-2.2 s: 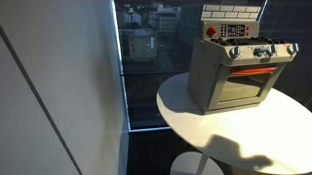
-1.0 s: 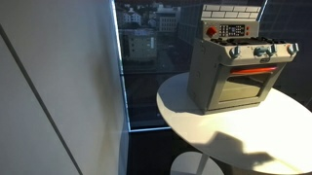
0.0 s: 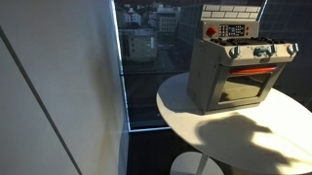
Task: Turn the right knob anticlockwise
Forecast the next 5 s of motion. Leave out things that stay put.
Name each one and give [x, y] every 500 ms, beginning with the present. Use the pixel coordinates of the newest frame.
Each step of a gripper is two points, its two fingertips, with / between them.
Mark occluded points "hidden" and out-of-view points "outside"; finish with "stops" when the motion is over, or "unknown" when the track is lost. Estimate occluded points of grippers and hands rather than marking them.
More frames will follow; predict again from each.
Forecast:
black robot gripper: outside outside outside [302, 43]/[310, 47] [301, 44]/[310, 47] [295, 46]/[310, 49] [290, 47]/[310, 50] [291, 48]/[310, 50] [292, 48]/[309, 49] [293, 47]/[307, 48] [292, 48]/[303, 49]

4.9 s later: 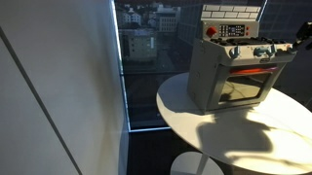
black robot gripper: [293, 47]/[306, 49] [289, 50]/[295, 50] [290, 50]/[294, 50] [291, 49]/[295, 50] [291, 49]/[295, 50] [292, 48]/[295, 50] [292, 48]/[296, 50] [295, 46]/[298, 49] outside outside outside

